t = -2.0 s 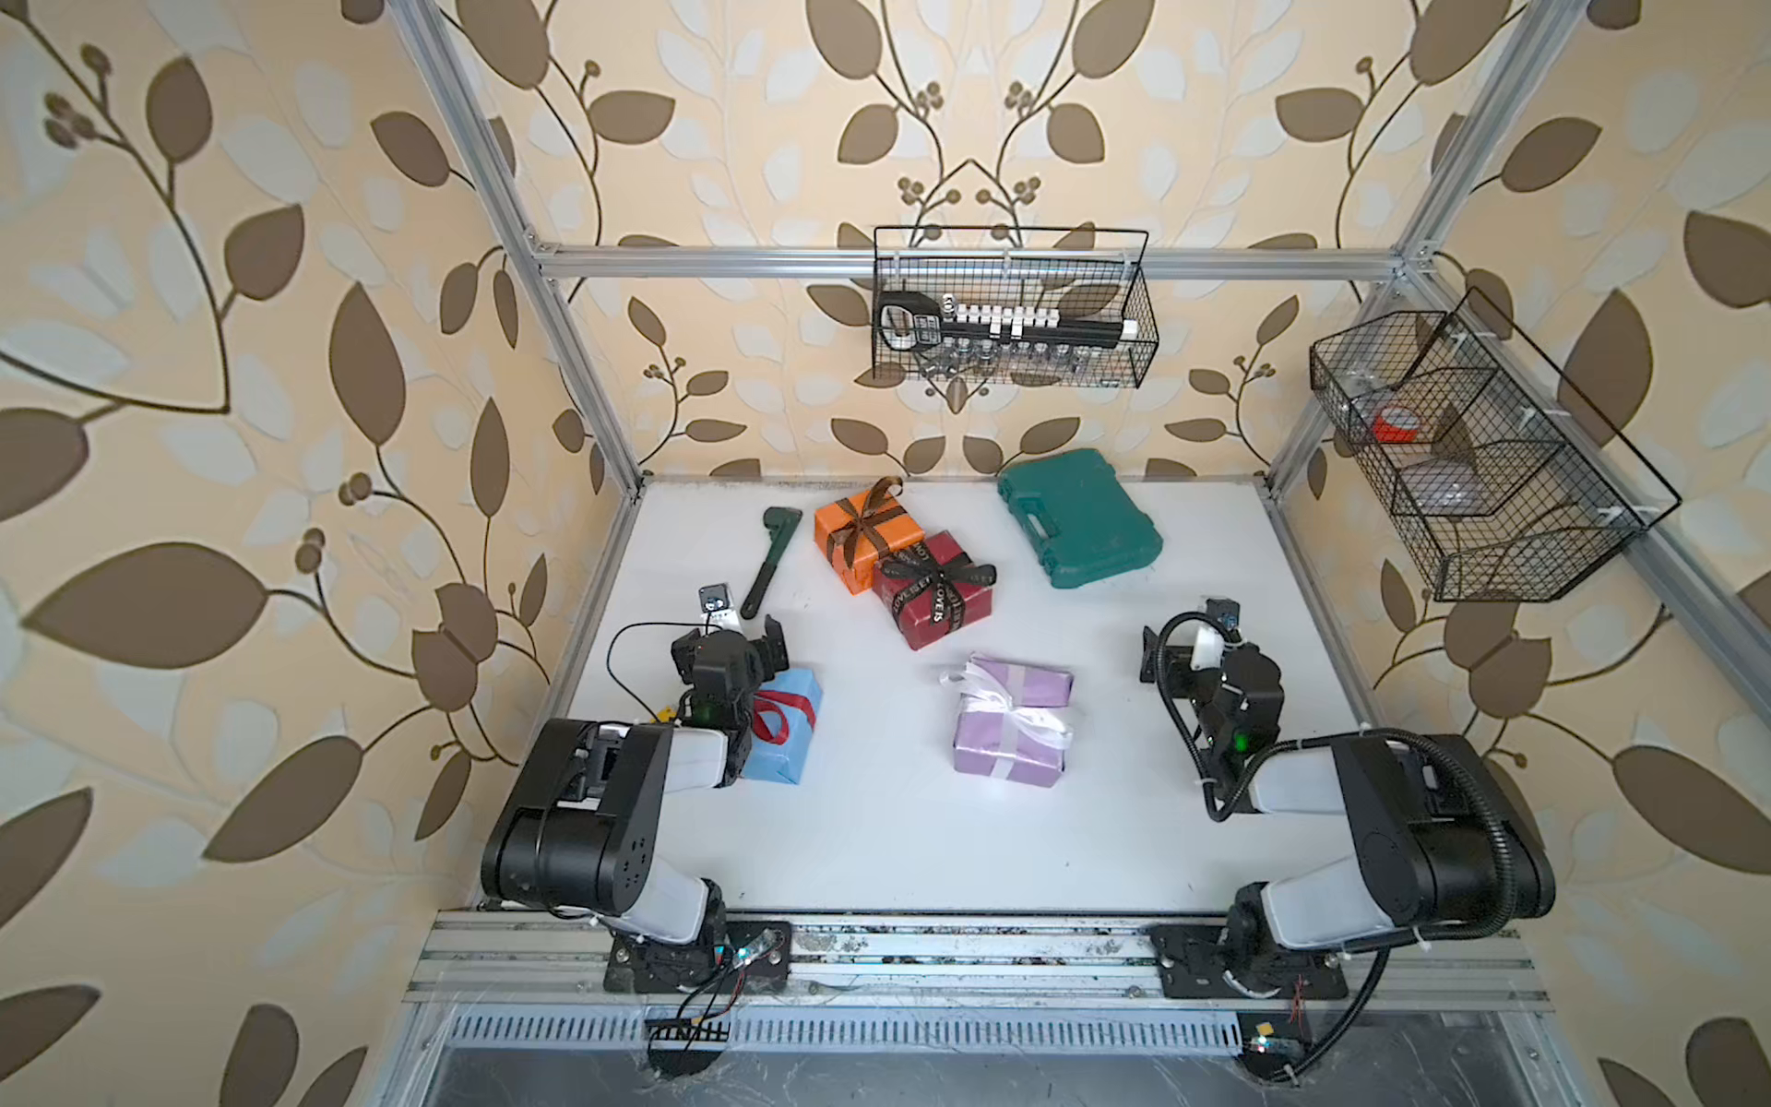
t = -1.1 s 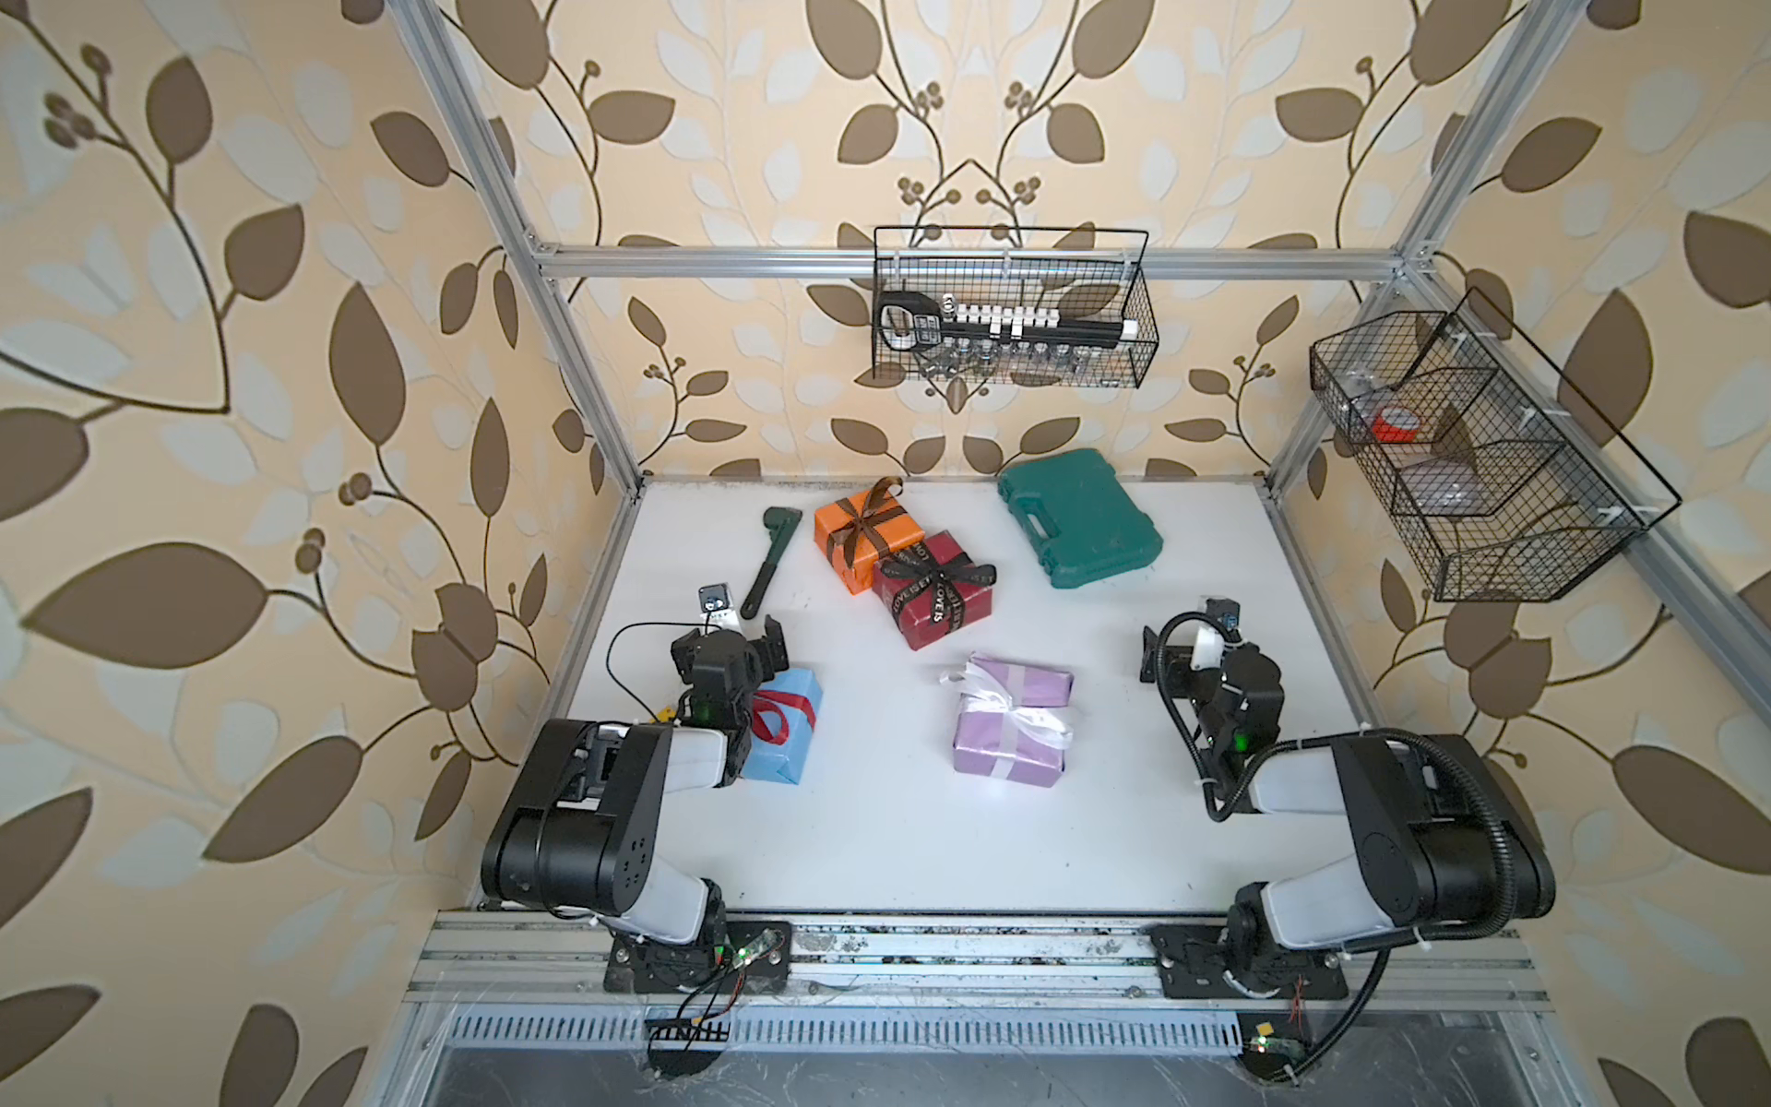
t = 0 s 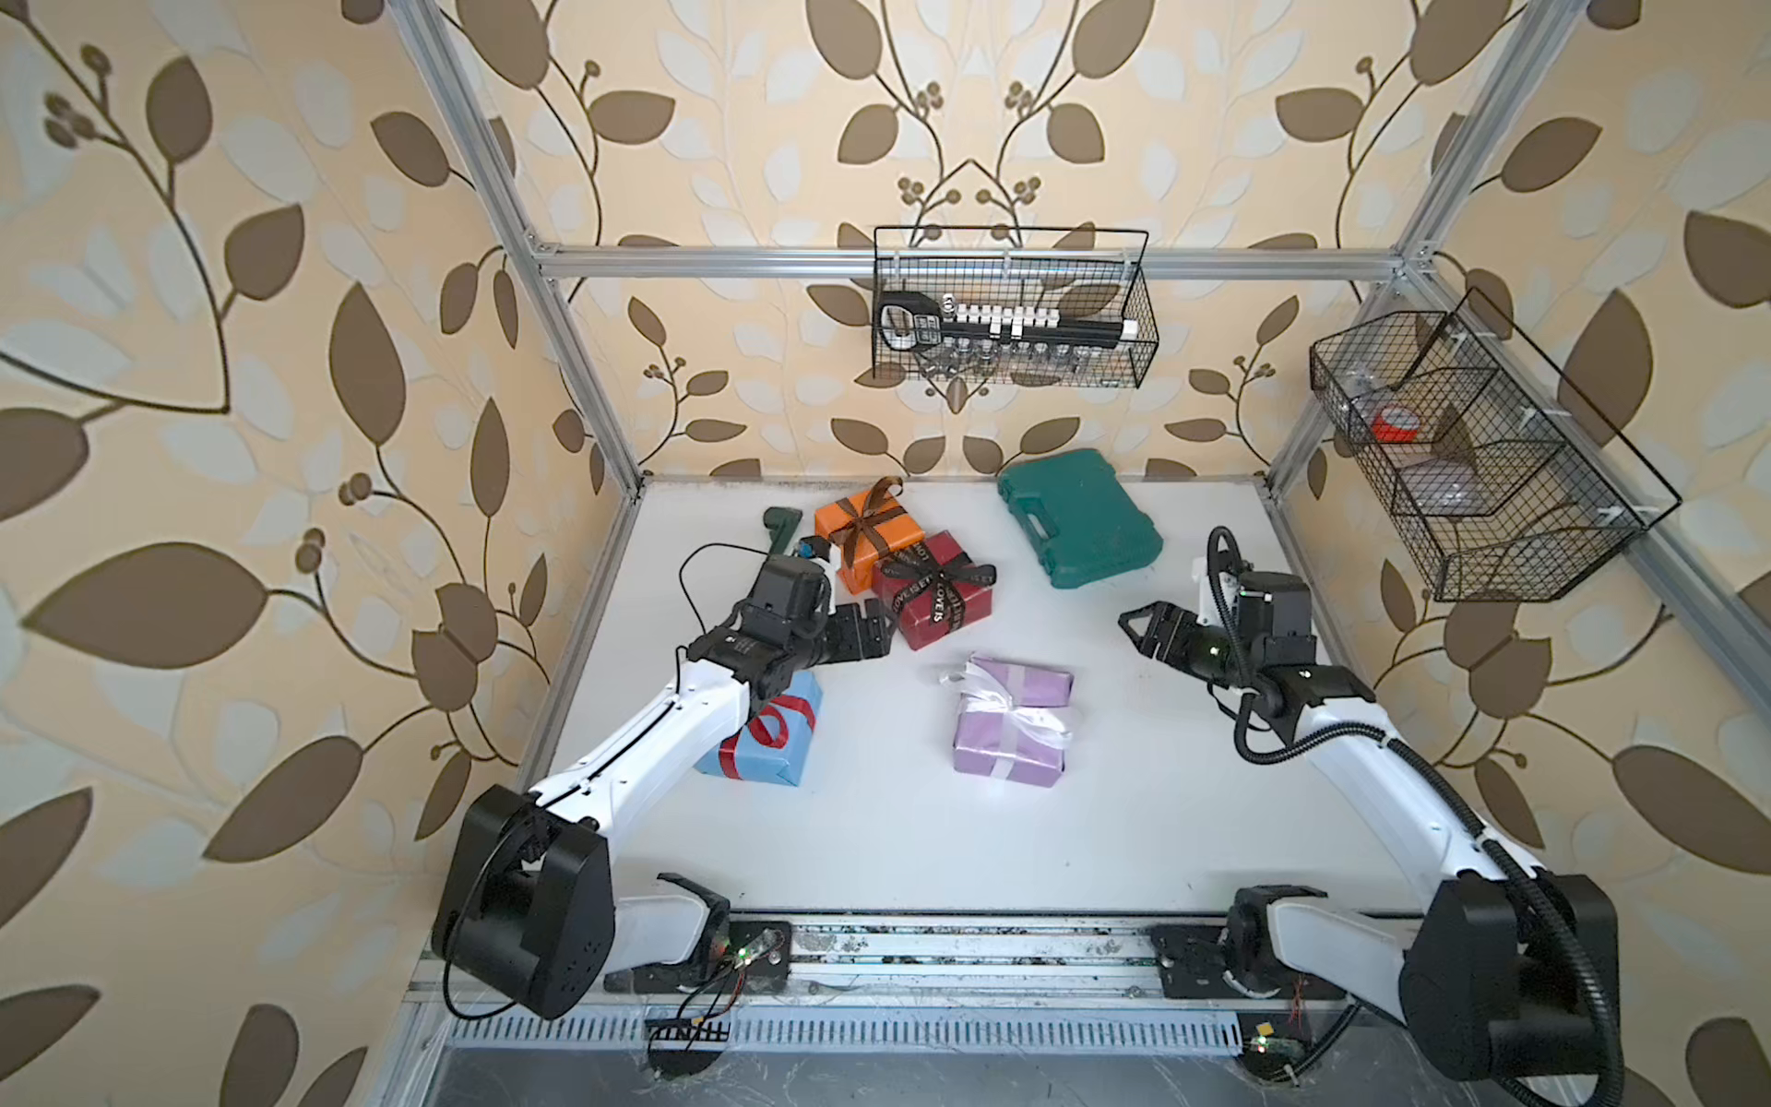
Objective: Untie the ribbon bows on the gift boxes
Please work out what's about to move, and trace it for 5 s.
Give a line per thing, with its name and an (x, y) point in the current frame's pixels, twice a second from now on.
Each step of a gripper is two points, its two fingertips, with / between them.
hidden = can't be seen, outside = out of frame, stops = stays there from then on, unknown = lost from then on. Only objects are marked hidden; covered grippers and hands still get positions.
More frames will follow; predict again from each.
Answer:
robot's left gripper: (831, 627)/(891, 619) (885, 653)/(940, 644) (889, 658)/(943, 649) (892, 659)/(946, 649) (899, 664)/(952, 654) (906, 663)/(959, 654) (920, 679)/(973, 671) (924, 674)/(977, 666) (931, 674)/(976, 667) (942, 657)/(980, 652) (947, 647)/(986, 645)
robot's right gripper: (1122, 619)/(1159, 635) (1052, 722)/(1077, 727) (1044, 713)/(1077, 724) (1041, 692)/(1074, 704) (1045, 703)/(1066, 708) (1051, 717)/(1052, 717) (1039, 729)/(1065, 734) (1047, 714)/(1061, 716) (1046, 698)/(1054, 700) stops

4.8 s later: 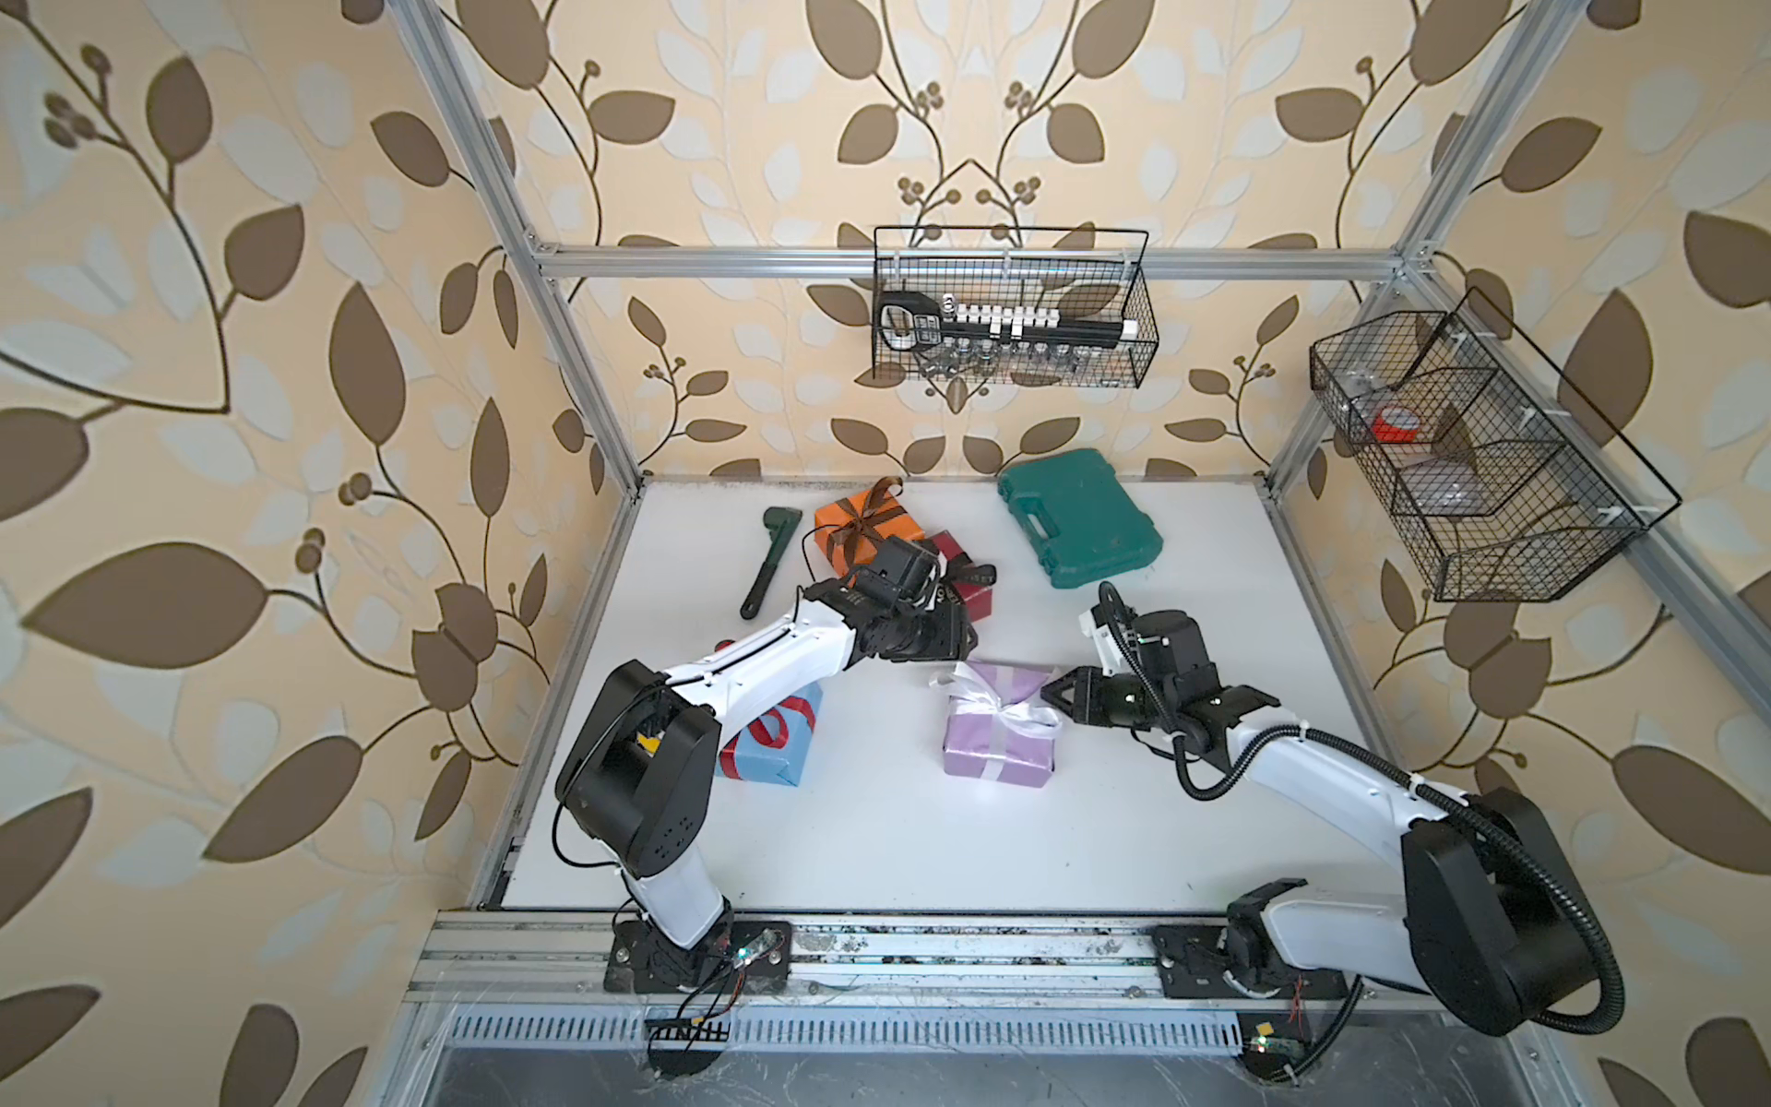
white ribbon: (999, 711) (999, 711) (1000, 711) (1001, 711) (1002, 711) (999, 711) (998, 710) (1009, 694) (1014, 680) stops
robot's left gripper: (936, 644)/(976, 642) (958, 666)/(990, 665) (976, 674)/(978, 674) (982, 664)/(984, 664) (984, 667)/(986, 667) (985, 666)/(986, 666) (978, 683)/(980, 683) (966, 681)/(968, 681) (905, 679)/(907, 679) (848, 682)/(849, 681) (803, 666)/(805, 666)
robot's right gripper: (1043, 693)/(1051, 695) (1043, 693)/(1051, 694) (1044, 691)/(1052, 692) (1050, 693)/(1070, 698) (1039, 685)/(1065, 707) (1038, 686)/(1054, 704) (1045, 681)/(1046, 682) (1058, 658)/(1059, 659) (1110, 650)/(1111, 650) (1180, 646)/(1181, 647) (1207, 642)/(1208, 643)

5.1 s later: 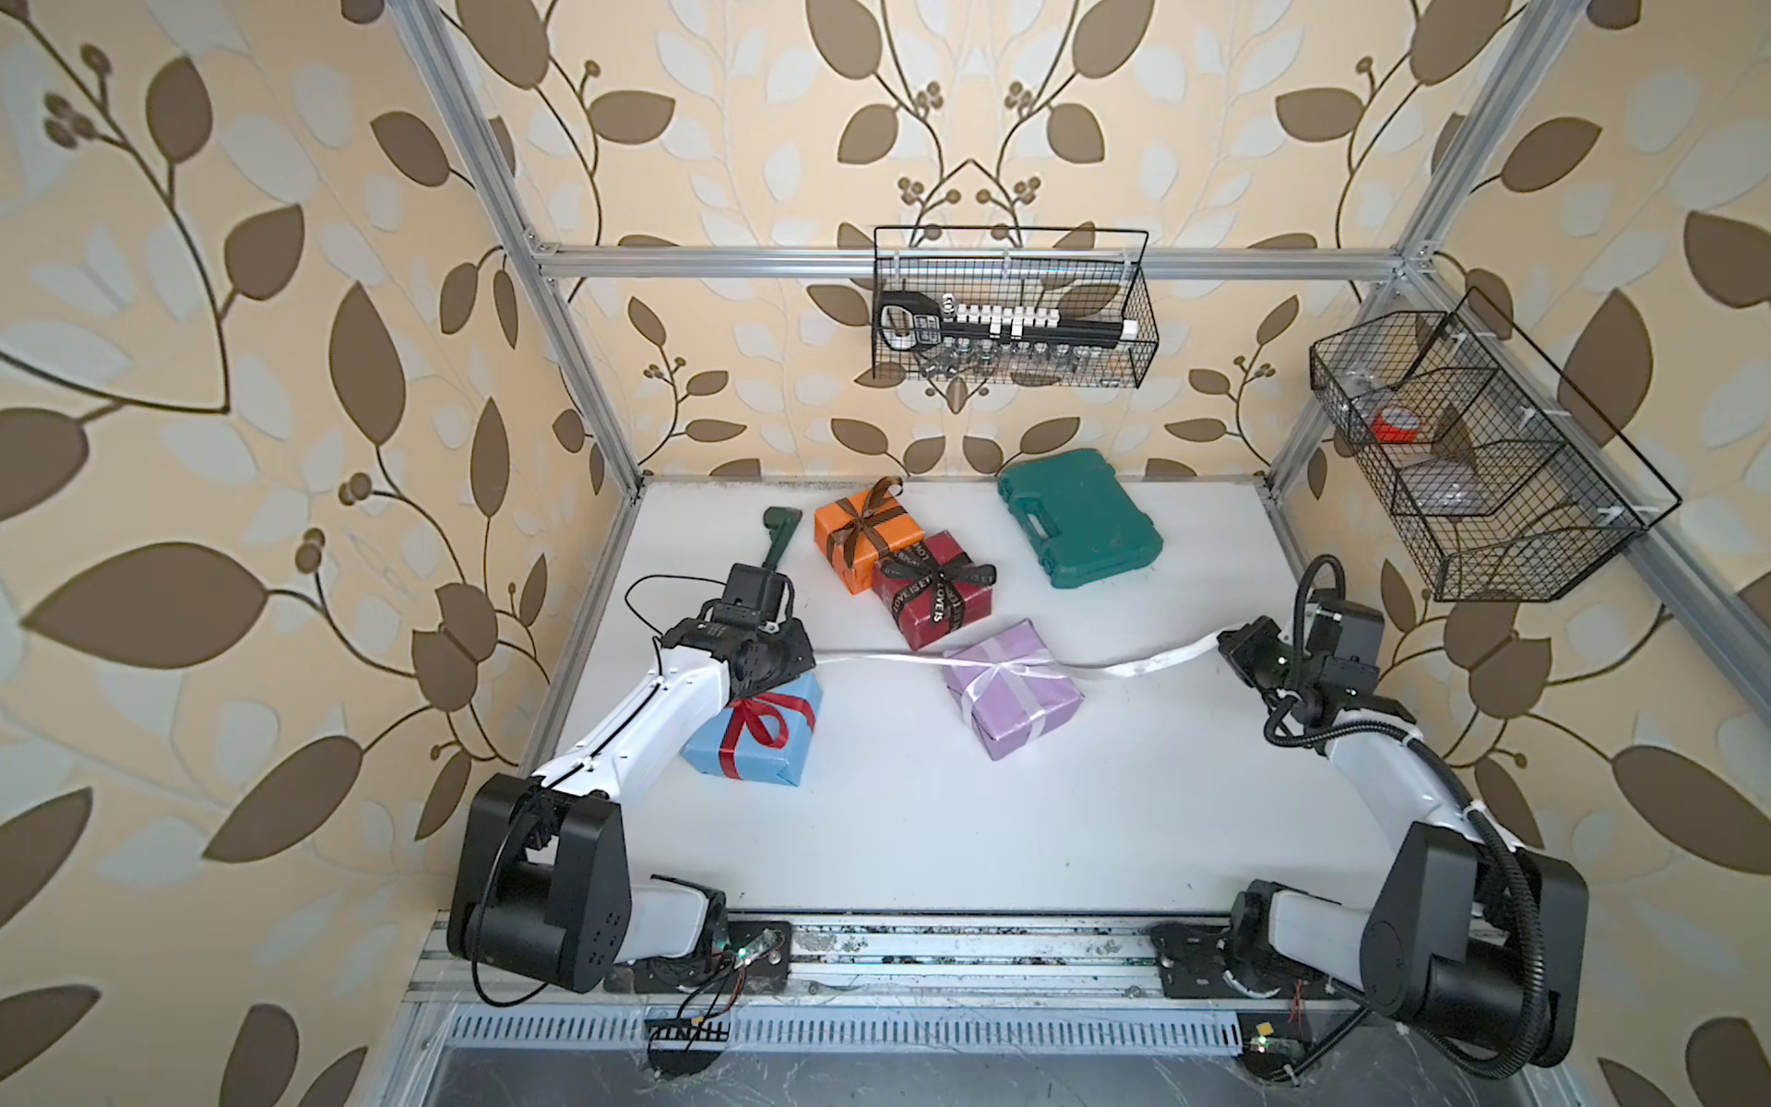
white ribbon: (1013, 675) (1007, 684) (1007, 684) (1007, 684) (1007, 684) (1004, 686) (992, 693) stops
robot's left gripper: (791, 662)/(793, 661) (790, 668)/(846, 647) (924, 654)/(958, 662) (987, 670)/(1007, 681) (982, 670)/(986, 673) (978, 707)/(980, 708) (940, 725)/(942, 726) (907, 703)/(909, 703) (874, 706)/(931, 717) (939, 650)/(982, 664) (968, 671)/(982, 677)
robot's right gripper: (1222, 637)/(1223, 638) (1191, 615)/(1225, 657) (1110, 623)/(1153, 653) (1108, 623)/(1151, 653) (1107, 624)/(1149, 653) (1093, 629)/(1132, 654) (1047, 644)/(1072, 655) (1016, 658)/(1034, 666) (1001, 658)/(1018, 665) (1033, 631)/(1050, 639) (1043, 637)/(1059, 645)

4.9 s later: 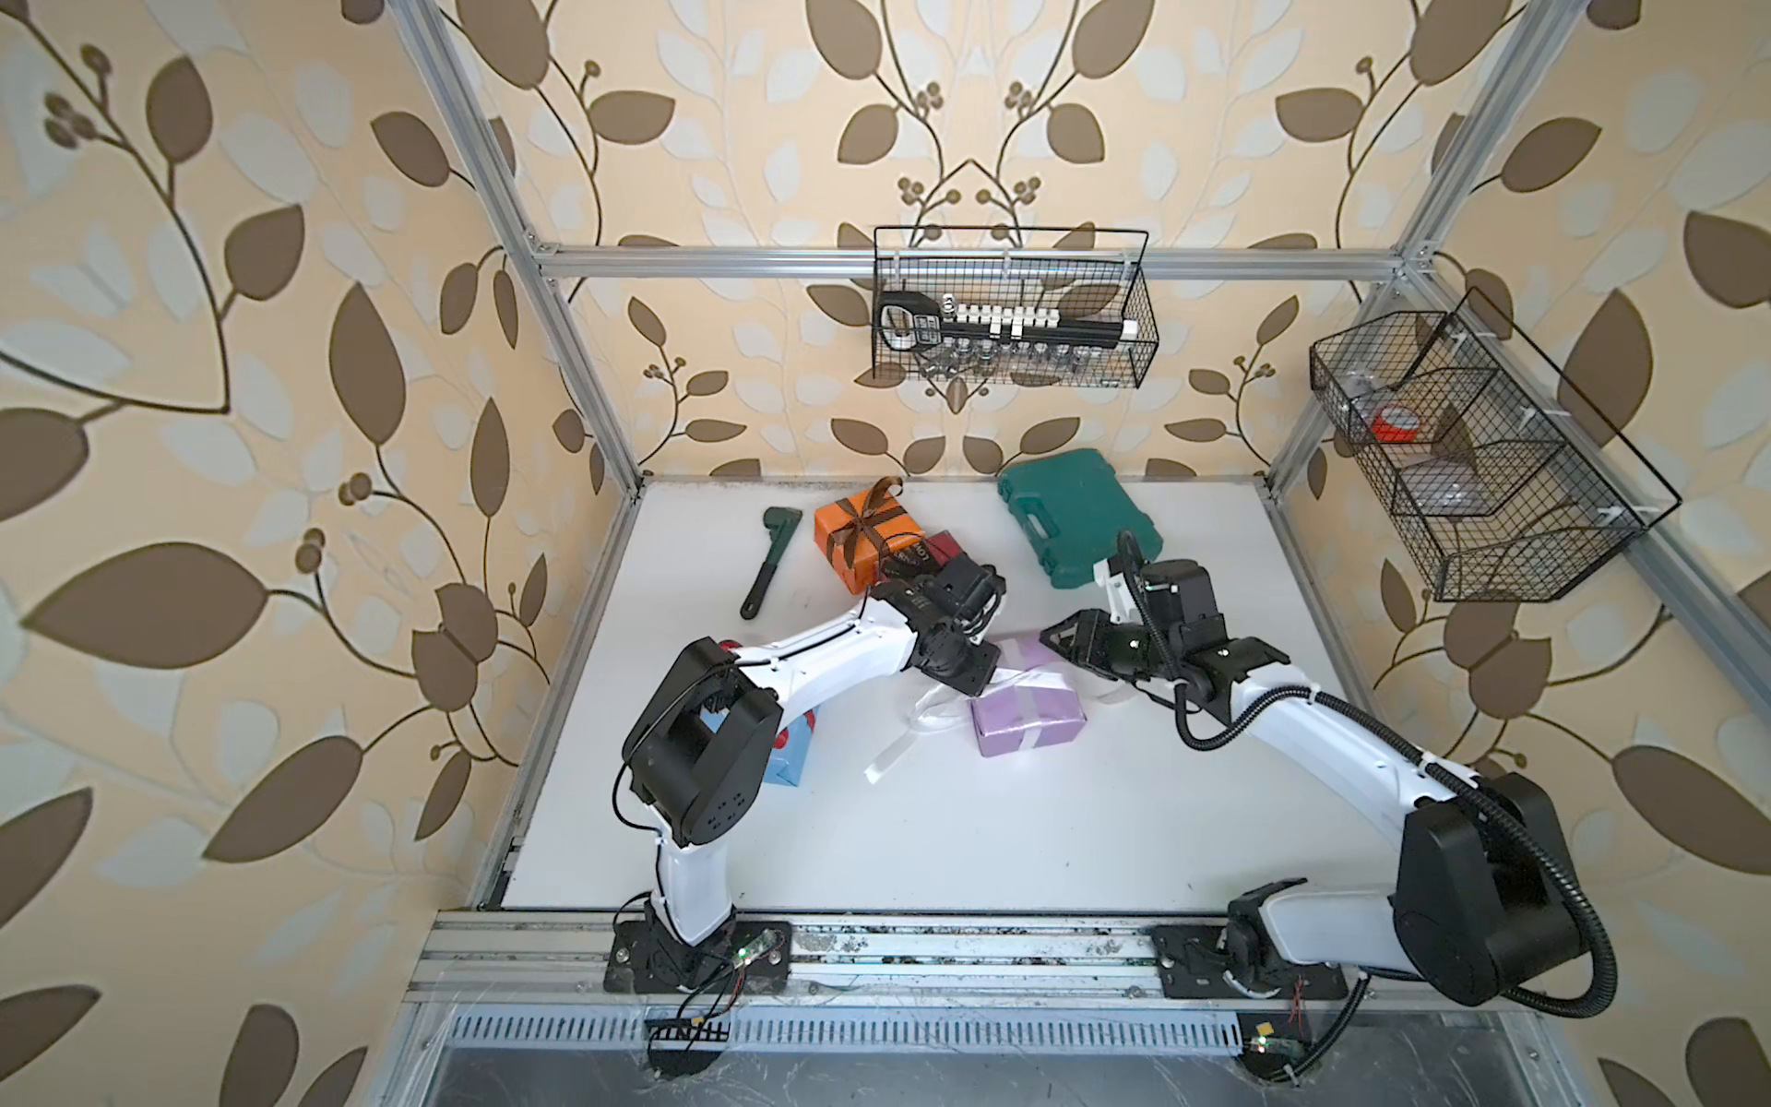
white ribbon: (996, 703) (989, 702) (967, 699) (953, 697) (952, 697) (952, 697) (961, 690) (982, 692) stops
blue gift box with red ribbon: (753, 722) (749, 725) (736, 733) (721, 741) stops
robot's left gripper: (966, 670)/(985, 679) (960, 667)/(962, 667) (835, 681)/(837, 680) (797, 690)/(851, 662) (848, 668)/(905, 650) (847, 672)/(903, 654) (847, 674)/(903, 657) (859, 673)/(913, 656) (886, 680)/(934, 667) (919, 675)/(962, 667) (930, 692)/(967, 687)
robot's right gripper: (1043, 637)/(1059, 645) (1044, 638)/(1060, 645) (1038, 646)/(1054, 654) (1016, 677)/(1034, 686) (984, 650)/(1004, 643) (970, 682)/(975, 677) (1015, 666)/(1017, 665) (1165, 665)/(1178, 672) (1118, 636)/(1154, 661) (1016, 669)/(1031, 676) (1008, 677)/(1022, 684)

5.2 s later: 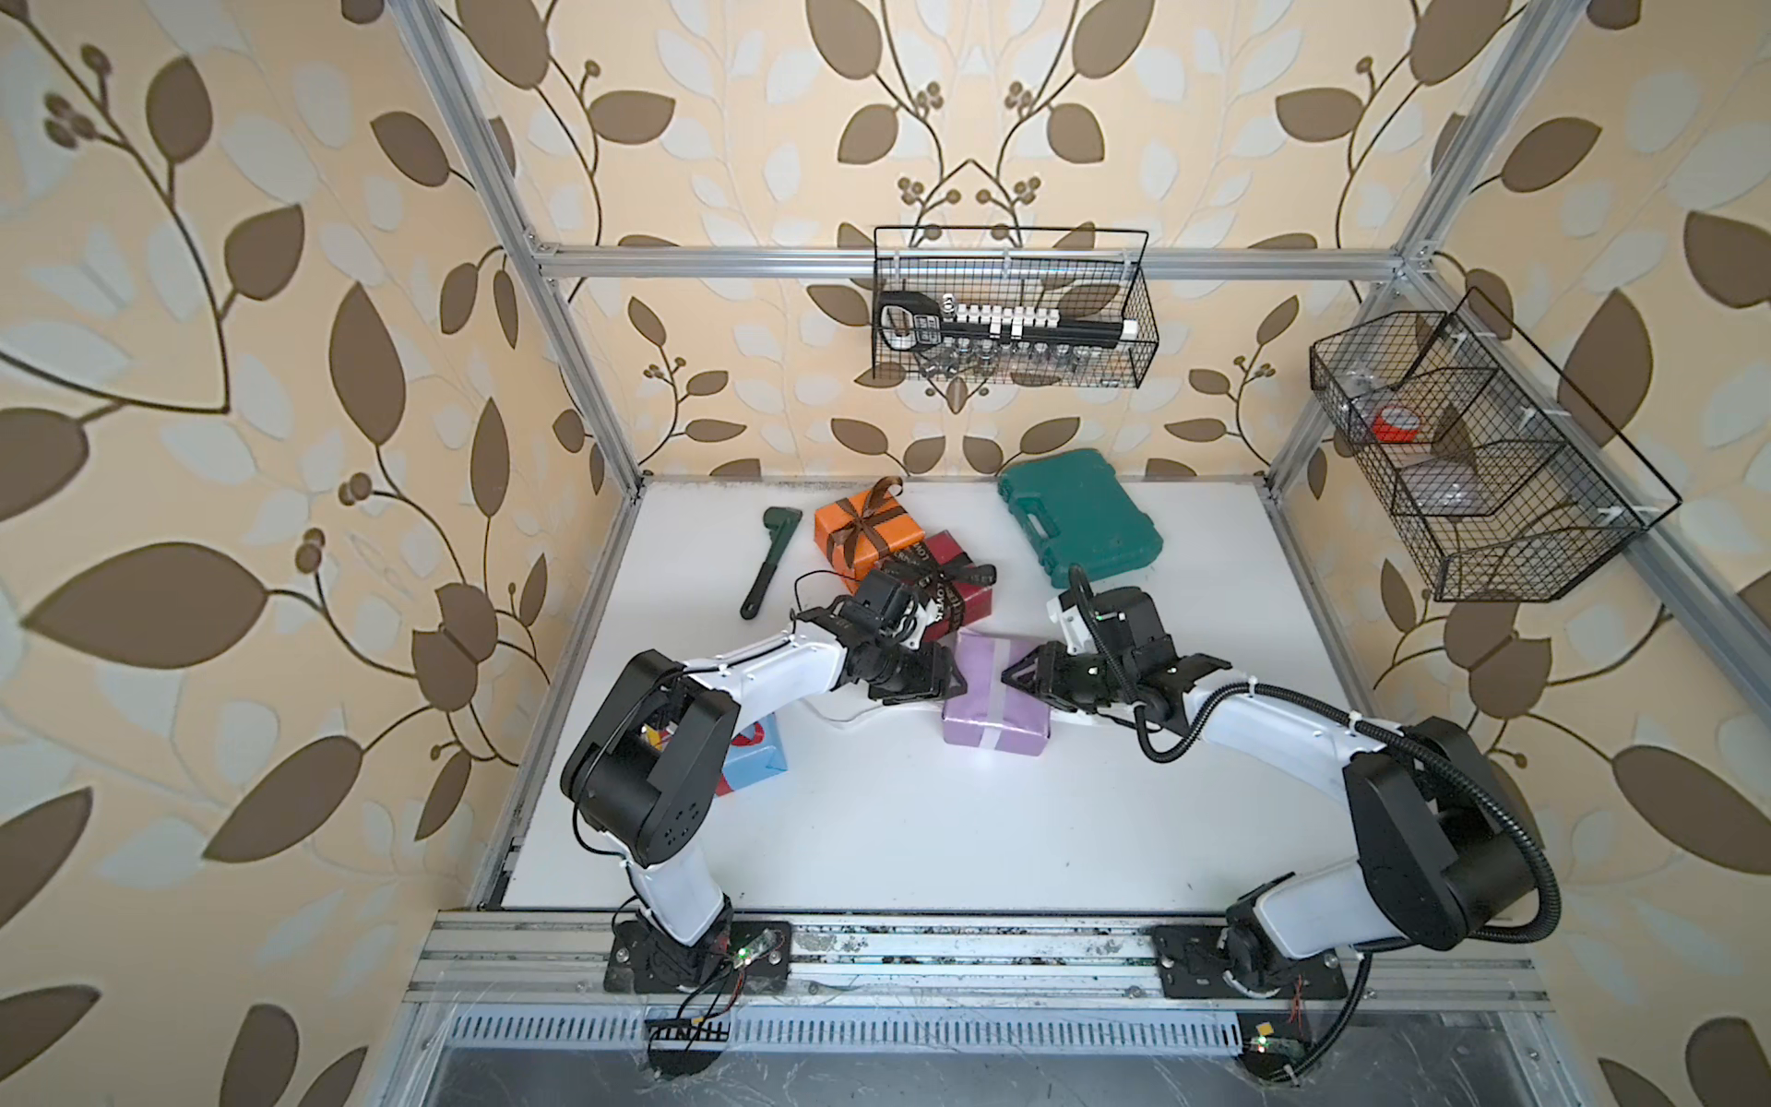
robot's right gripper: (1004, 678)/(1017, 684) (979, 672)/(991, 678) (977, 674)/(981, 677) (986, 673)/(987, 674) (984, 651)/(985, 651) (997, 653)/(998, 654) (1016, 643)/(1016, 643) (1027, 615)/(1027, 615) (1032, 621)/(1032, 622) (1025, 720)/(1041, 726) (1016, 729)/(1035, 733)

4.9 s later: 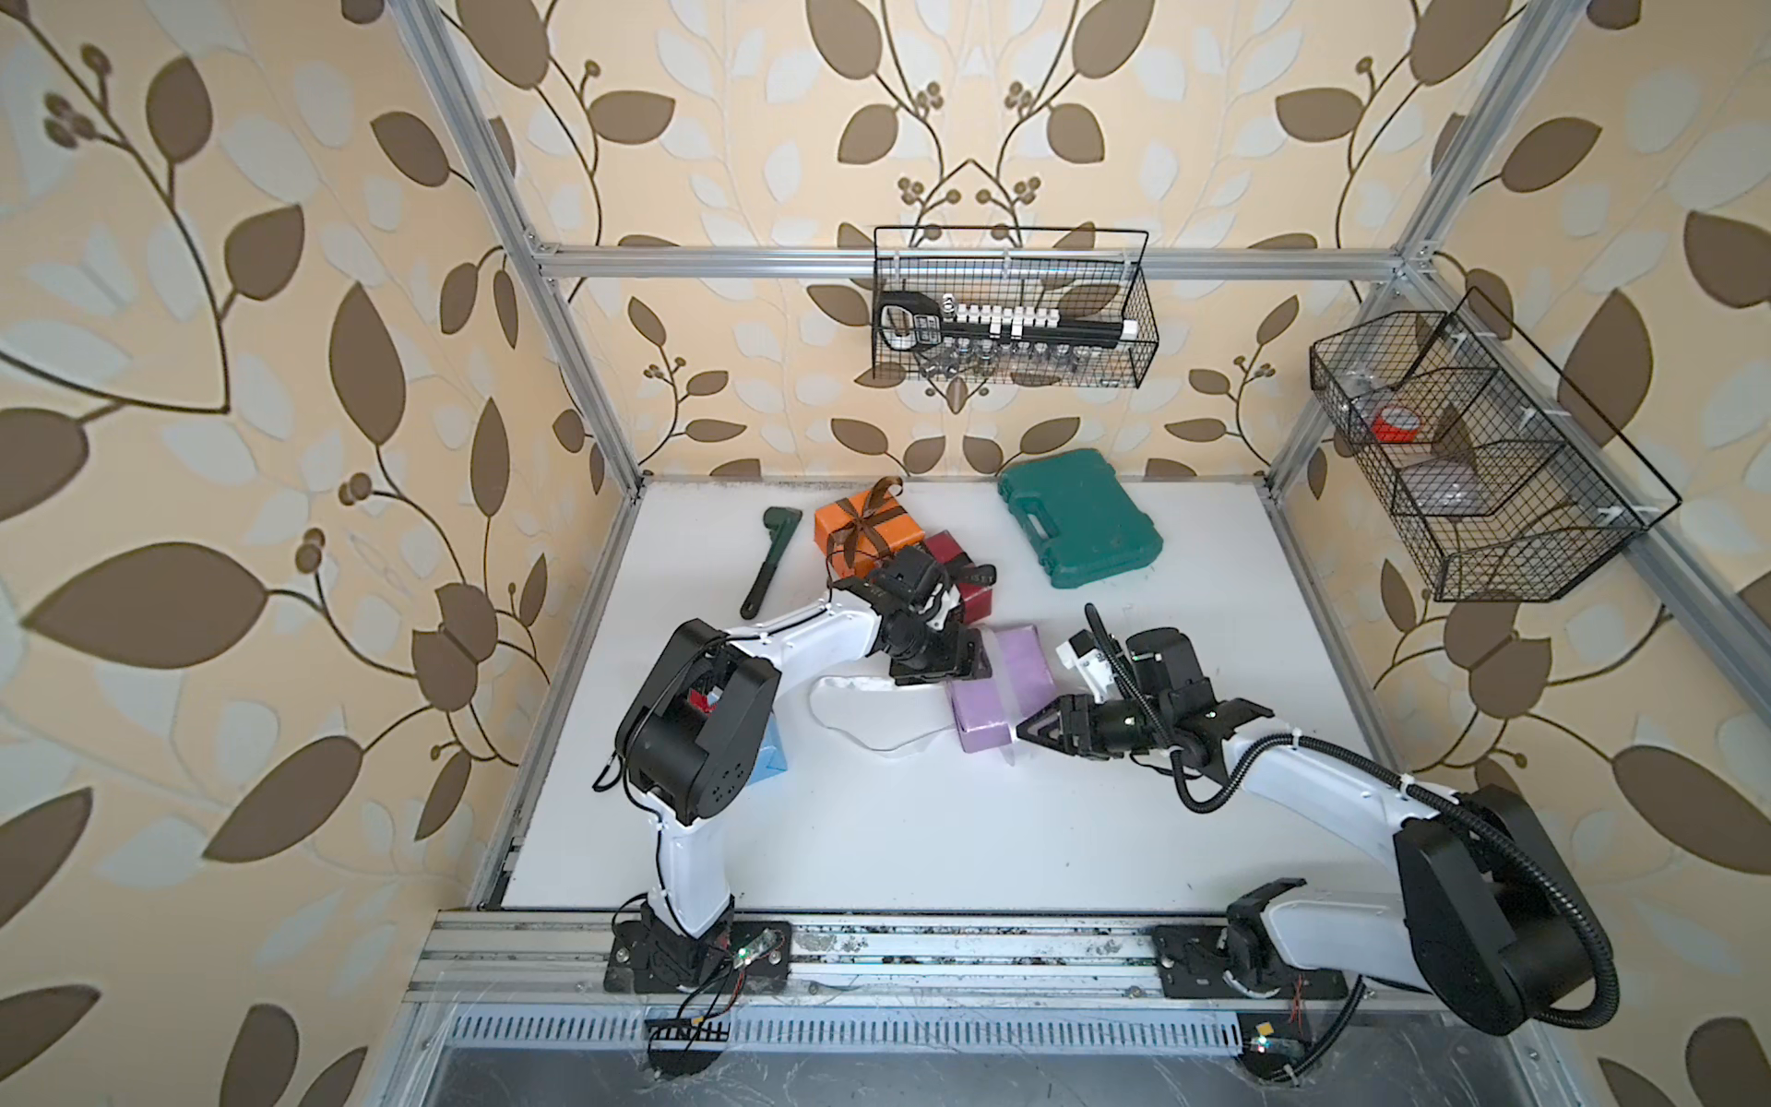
white ribbon: (982, 700) (978, 704) (975, 706) (967, 710) (966, 713) (972, 705) (986, 691) (1001, 676) (1012, 660) (1025, 638) (1040, 609)
robot's right gripper: (1019, 732)/(1038, 737) (986, 721)/(998, 725) (976, 704)/(976, 704) (1005, 646)/(1006, 646) (1010, 635)/(1011, 635) (1022, 606)/(1023, 606) (1041, 568)/(1041, 568) (1055, 518)/(1055, 518) (1055, 474)/(1055, 474) (1067, 432)/(1067, 432) (1093, 388)/(1093, 388)

